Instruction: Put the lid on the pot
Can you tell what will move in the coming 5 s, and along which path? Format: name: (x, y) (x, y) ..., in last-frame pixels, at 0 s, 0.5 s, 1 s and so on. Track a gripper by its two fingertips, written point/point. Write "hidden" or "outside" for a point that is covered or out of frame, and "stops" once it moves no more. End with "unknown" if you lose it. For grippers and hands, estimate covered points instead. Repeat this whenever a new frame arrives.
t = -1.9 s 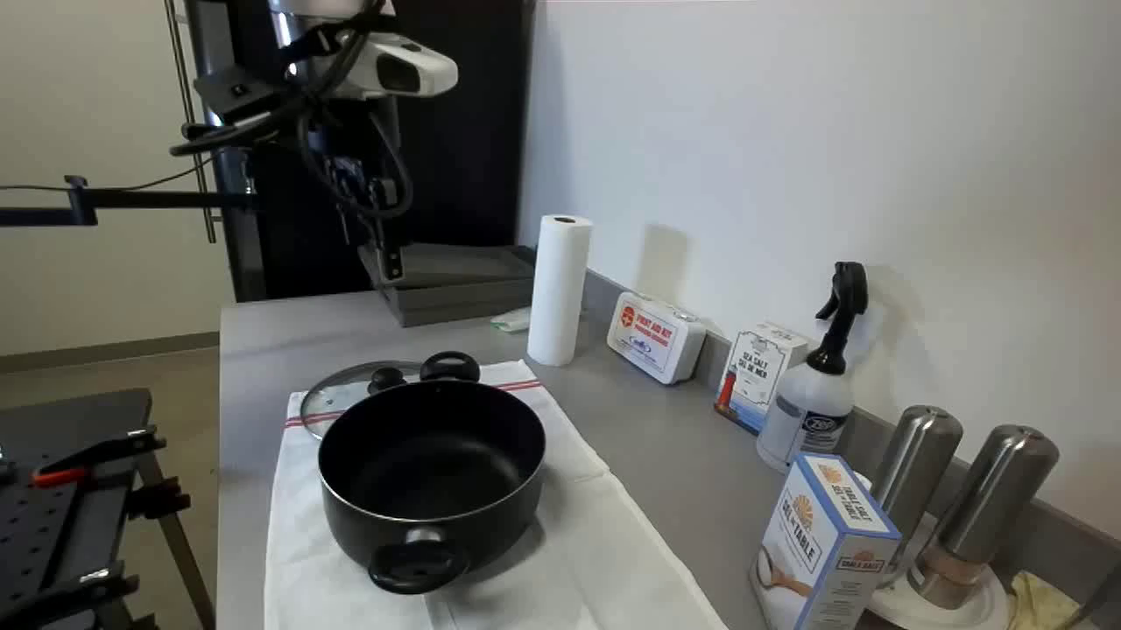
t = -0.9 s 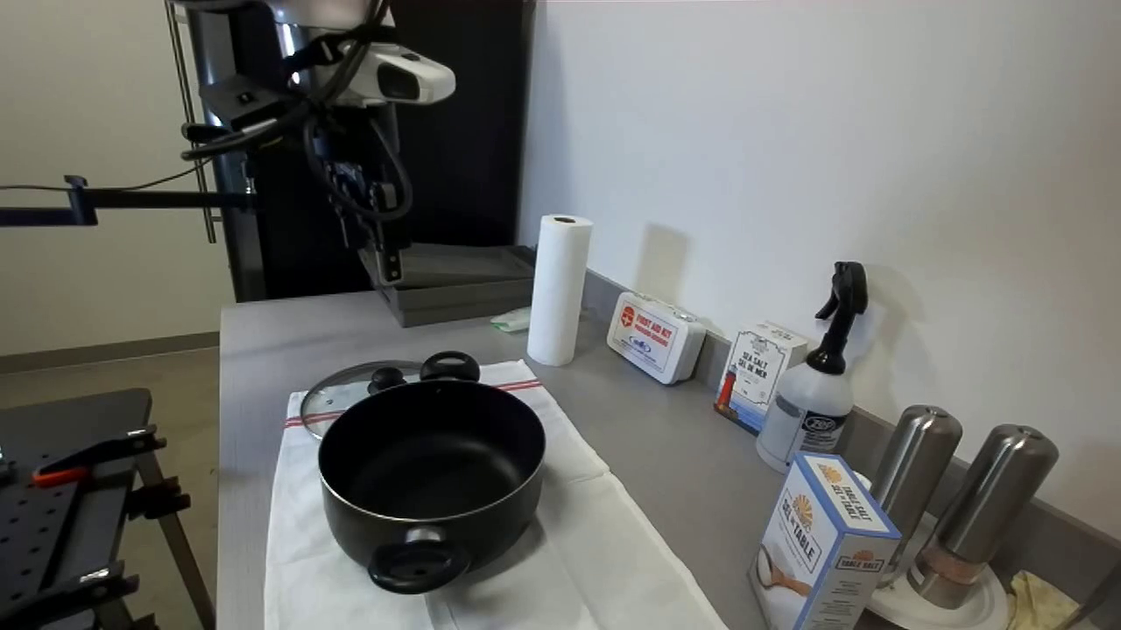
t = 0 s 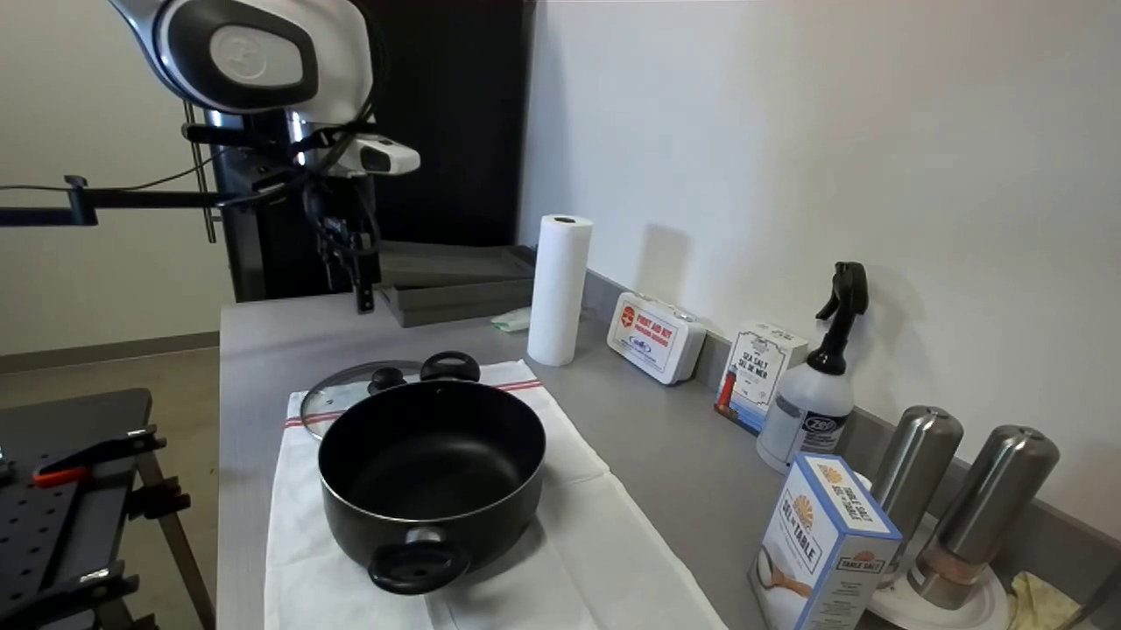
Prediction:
glass lid with black knob: (382, 404) (382, 404) (382, 404) (382, 404) (382, 404) (382, 404) (383, 403) (384, 403) (381, 393) (378, 379) (371, 362)
gripper: (367, 313)/(342, 292) (368, 335)/(344, 313) (388, 354)/(365, 329) (395, 377)/(373, 351) (391, 396)/(370, 369) (403, 399)/(380, 374) (404, 397)/(387, 379) (406, 389)/(394, 377) (406, 388)/(394, 376) (399, 370)/(387, 358) (391, 345)/(377, 335)

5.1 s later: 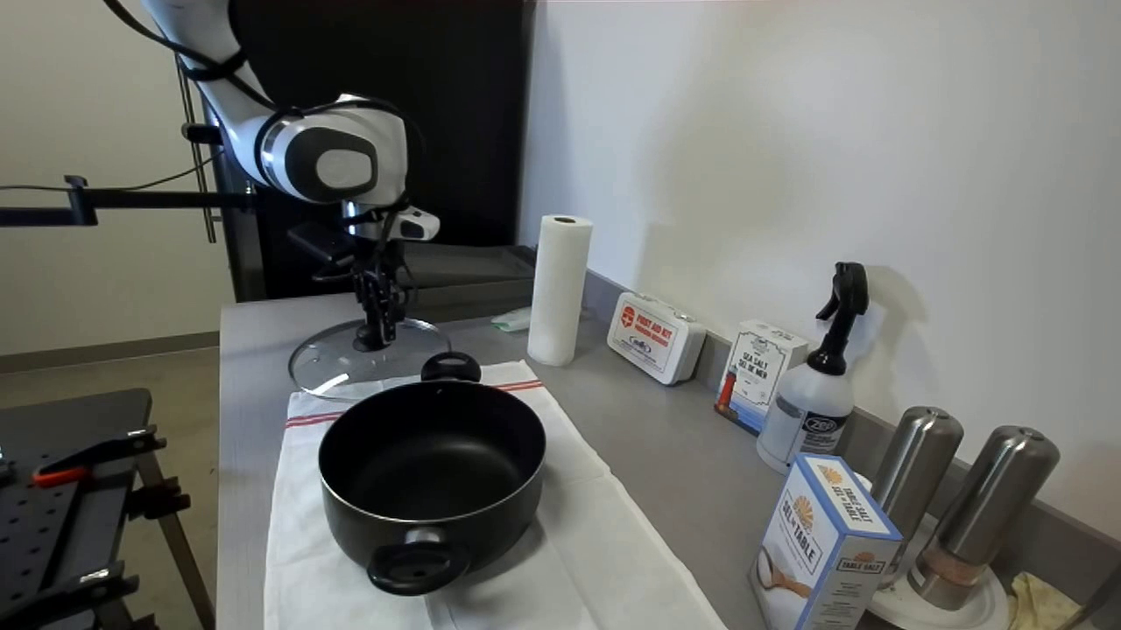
glass lid with black knob: (370, 359) (361, 339) (361, 326) (371, 323) (390, 331) (409, 344) (426, 358) (434, 383) (431, 403) (421, 419) (422, 434)
gripper: (390, 342)/(376, 332) (381, 320)/(367, 311) (381, 307)/(366, 299) (389, 302)/(374, 294) (409, 309)/(396, 302) (429, 323)/(419, 314) (448, 336)/(441, 325) (452, 360)/(449, 346) (451, 380)/(452, 363) (440, 397)/(444, 378) (439, 412)/(443, 391)

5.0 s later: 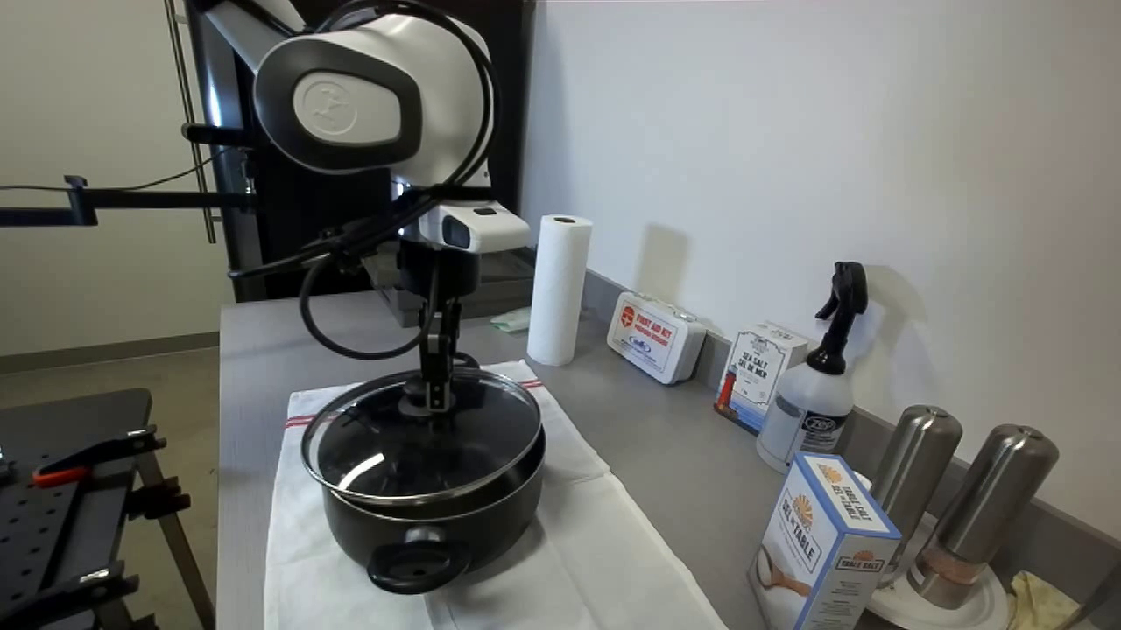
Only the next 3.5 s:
gripper: (439, 412)/(443, 391) (446, 418)/(450, 397) (450, 416)/(454, 395) (450, 415)/(453, 394) (450, 419)/(453, 398) (452, 425)/(456, 403) (452, 425)/(457, 403) (459, 420)/(465, 381)

